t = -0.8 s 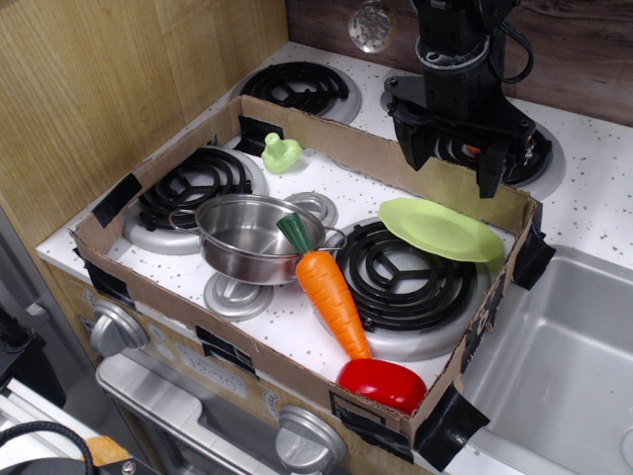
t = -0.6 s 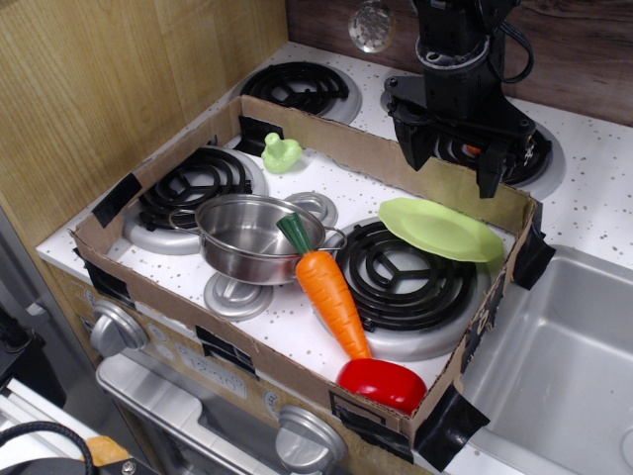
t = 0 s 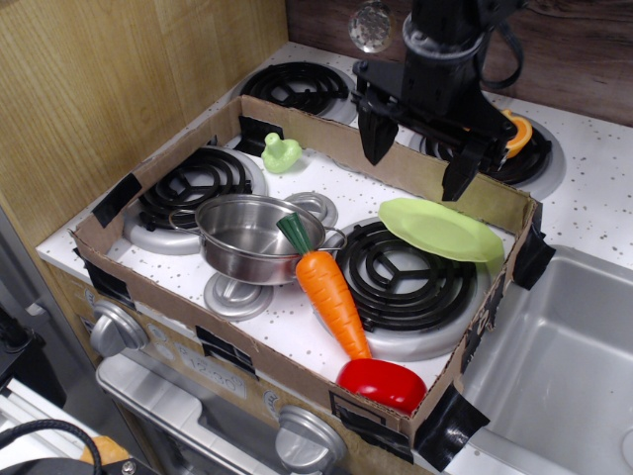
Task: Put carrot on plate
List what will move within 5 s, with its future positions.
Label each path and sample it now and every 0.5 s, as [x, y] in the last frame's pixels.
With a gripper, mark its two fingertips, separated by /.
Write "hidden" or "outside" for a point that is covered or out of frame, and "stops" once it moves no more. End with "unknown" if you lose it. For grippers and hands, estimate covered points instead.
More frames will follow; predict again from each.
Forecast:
orange toy carrot: [328, 292] [328, 292] [328, 292] [328, 292] [329, 289] [338, 272] [374, 215] [411, 165] [434, 170] [442, 193] [448, 203]
black robot gripper: [374, 163]/[449, 200] [328, 196]/[421, 219] [298, 253]/[392, 250] [287, 287]/[376, 272] [292, 297]/[369, 282] [308, 281]/[371, 270] [345, 222]/[408, 212] [380, 171]/[441, 162] [404, 180]/[461, 169] [409, 208]/[476, 196] [398, 225]/[477, 211]

